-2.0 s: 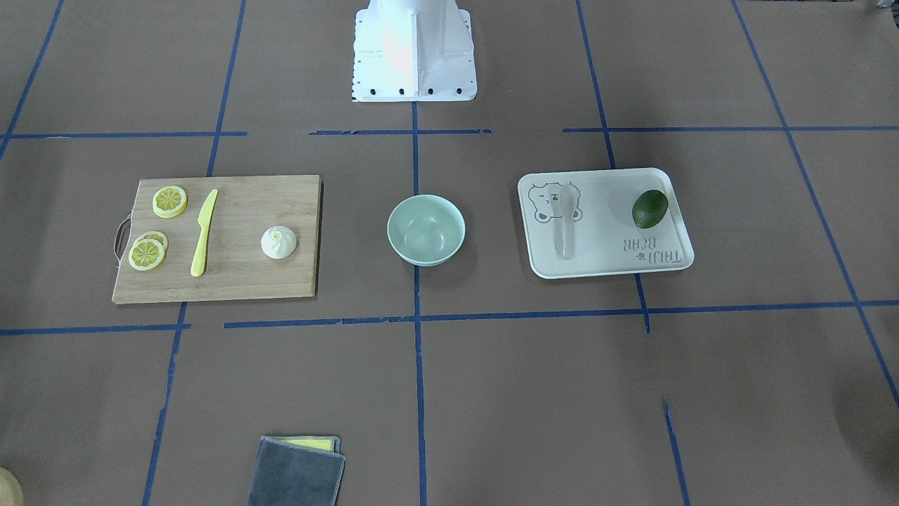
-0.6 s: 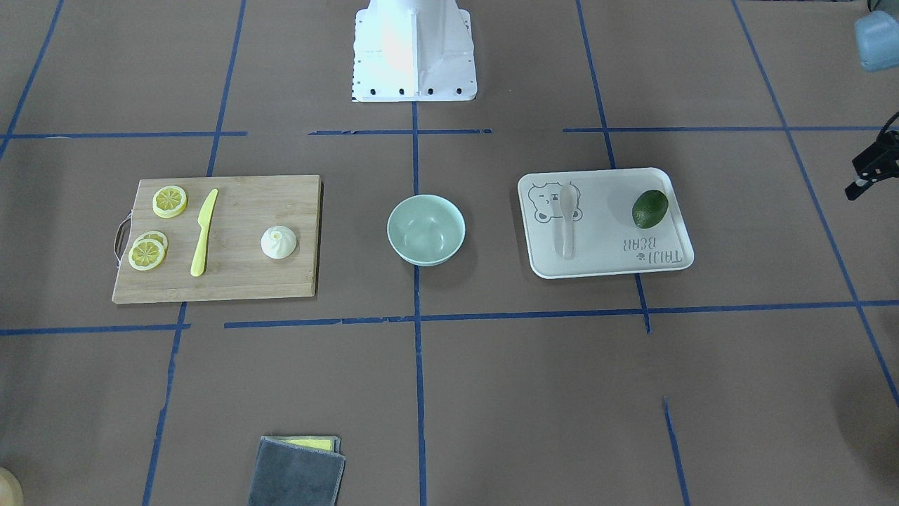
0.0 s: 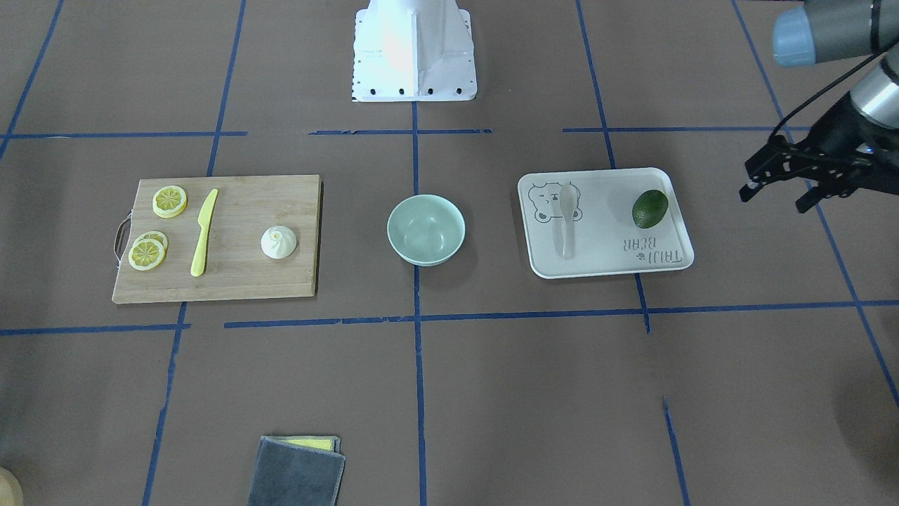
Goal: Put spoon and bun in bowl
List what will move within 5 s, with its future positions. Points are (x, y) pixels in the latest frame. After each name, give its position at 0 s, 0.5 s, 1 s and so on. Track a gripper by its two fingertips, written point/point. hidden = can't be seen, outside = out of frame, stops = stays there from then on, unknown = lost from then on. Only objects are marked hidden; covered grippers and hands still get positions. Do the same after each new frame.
white spoon: (567, 219) (567, 219) (567, 219) (567, 219) (567, 219) (567, 219) (567, 219) (567, 219) (568, 217) (569, 213) (538, 217)
robot's left gripper: (771, 210)/(719, 201) (652, 213)/(604, 210) (601, 217)/(556, 217) (593, 225)/(552, 226) (590, 231)/(553, 232) (585, 230)/(552, 231) (581, 229)/(552, 230) (570, 229)/(560, 229) (569, 224)/(561, 225) (566, 222)/(557, 222) (528, 218)/(519, 219)
robot's right gripper: outside outside outside (13, 235)/outside (36, 231)/outside (48, 231)/outside (71, 230)/(7, 237) (129, 231)/(66, 237) (214, 228)/(154, 234) (283, 227)/(230, 232) (296, 244)/(244, 248)

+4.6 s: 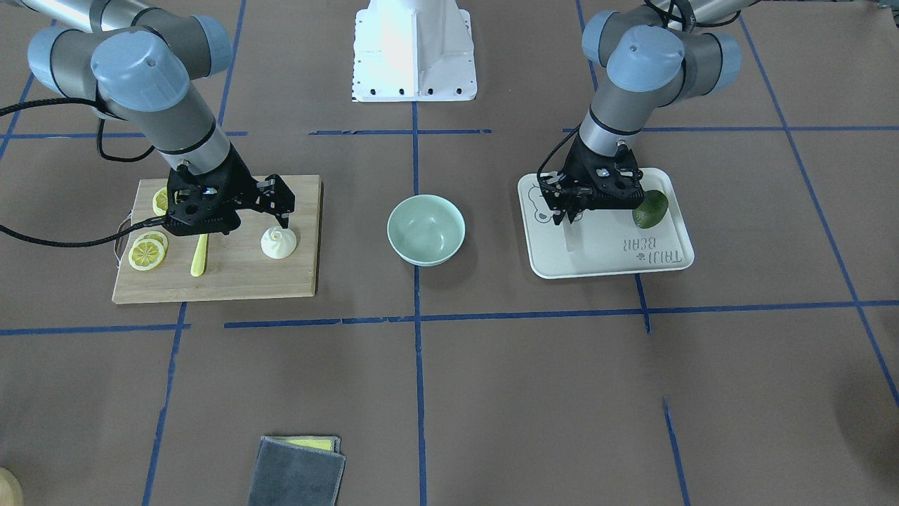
white spoon: (569, 212) (533, 218) (497, 223) (464, 228) (449, 231) (439, 241) (431, 248) stops
white steamed bun: (278, 242) (278, 242) (278, 242) (279, 242) (281, 243) (281, 242) (287, 239) (313, 229) (360, 220) (407, 211) (441, 207)
robot's left gripper: (561, 221)/(553, 221) (523, 218)/(514, 219) (494, 225)/(486, 226) (472, 239)/(463, 240) (455, 243)/(447, 244) (440, 244)/(432, 244) (456, 240)/(421, 242) (501, 229)/(452, 229) (585, 232)/(530, 230) (632, 243)/(575, 240) (641, 245)/(583, 242)
robot's right gripper: (287, 229)/(234, 234) (297, 244)/(246, 248) (301, 241)/(254, 245) (300, 240)/(259, 244) (285, 243)/(276, 244) (284, 241)/(276, 242) (286, 239)/(280, 240) (314, 228)/(308, 229) (382, 213)/(376, 214) (428, 208)/(422, 208) (451, 202)/(417, 208)

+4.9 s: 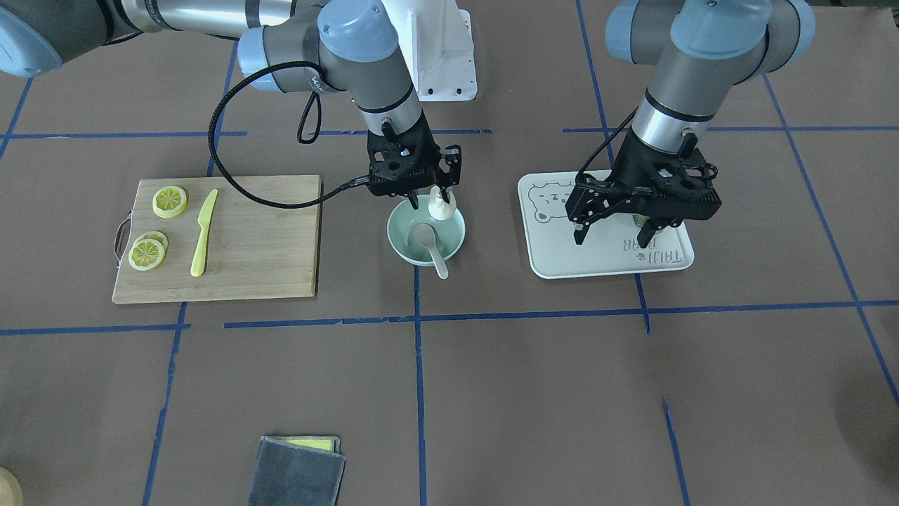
white steamed bun: (441, 204) (439, 216) (437, 227) stops
robot's left gripper: (639, 244)/(581, 241) (645, 245)/(587, 242) (646, 246)/(589, 243) (680, 248)/(622, 245) (809, 243)/(746, 235) outside/(876, 200) outside outside outside outside outside
robot's right gripper: (446, 204)/(420, 208) (460, 197)/(409, 206) (460, 197)/(408, 207) (421, 211)/(366, 218) (315, 226)/(255, 236) (190, 241)/(124, 256) (26, 235)/outside outside outside outside outside

